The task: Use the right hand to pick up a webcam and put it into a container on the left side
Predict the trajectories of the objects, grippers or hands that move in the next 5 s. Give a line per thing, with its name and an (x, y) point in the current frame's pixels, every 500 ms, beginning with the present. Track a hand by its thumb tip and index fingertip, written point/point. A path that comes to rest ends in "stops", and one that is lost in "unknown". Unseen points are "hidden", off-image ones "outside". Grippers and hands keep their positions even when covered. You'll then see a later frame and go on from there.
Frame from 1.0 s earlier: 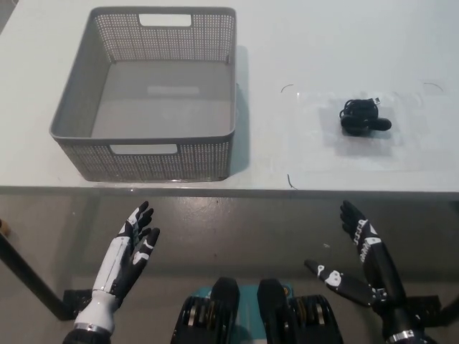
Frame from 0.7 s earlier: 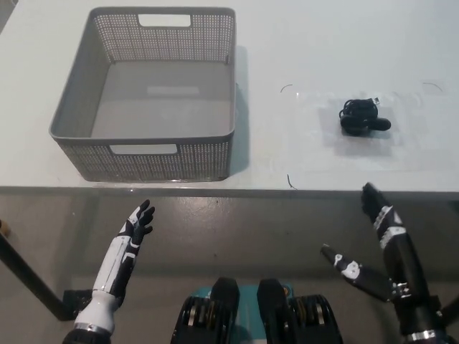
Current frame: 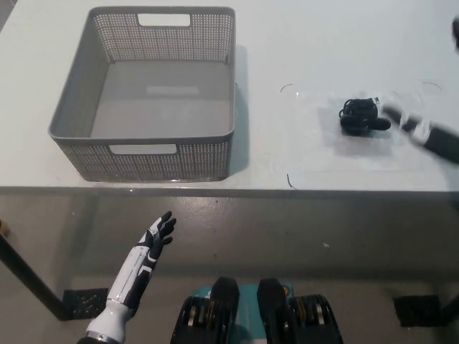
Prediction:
black webcam with coiled cable: (364, 117) (364, 117) (364, 117) (364, 117) (364, 117) (362, 117) (355, 120) (356, 120) (364, 113) (376, 107) hidden
left robot hand: (159, 239)/(170, 212) (164, 249)/(174, 221) (164, 254)/(176, 225) (164, 266)/(175, 237) (165, 267)/(176, 237) (168, 267)/(179, 237) (169, 264)/(180, 235) (173, 258)/(182, 228) (173, 251)/(183, 220) stops
right robot hand: (384, 108)/(455, 20) (344, 0)/(405, 0) (309, 10)/(344, 0) (335, 73)/(357, 32) (346, 107)/(368, 70) (344, 118)/(368, 82) (328, 128)/(350, 95) (329, 128)/(347, 97) (346, 129)/(359, 95) (354, 120)/(374, 90) outside

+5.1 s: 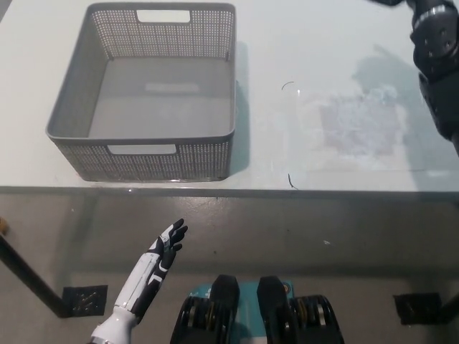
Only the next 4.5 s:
black webcam with coiled cable: hidden hidden hidden (155, 37) (170, 94) (137, 111) (123, 105) stops
left robot hand: (173, 249)/(182, 219) (174, 250)/(184, 220) (177, 252)/(187, 222) (182, 251)/(191, 220) (186, 253)/(194, 219) (188, 253)/(196, 220) (189, 254)/(197, 220) (188, 255)/(197, 224) (182, 250)/(192, 219) (172, 240)/(182, 210)
right robot hand: outside outside outside (135, 57)/(144, 13) (149, 97)/(160, 58) (142, 91)/(165, 44) (133, 47)/(171, 0) outside (281, 95)/(333, 29) (296, 221)/(338, 134)

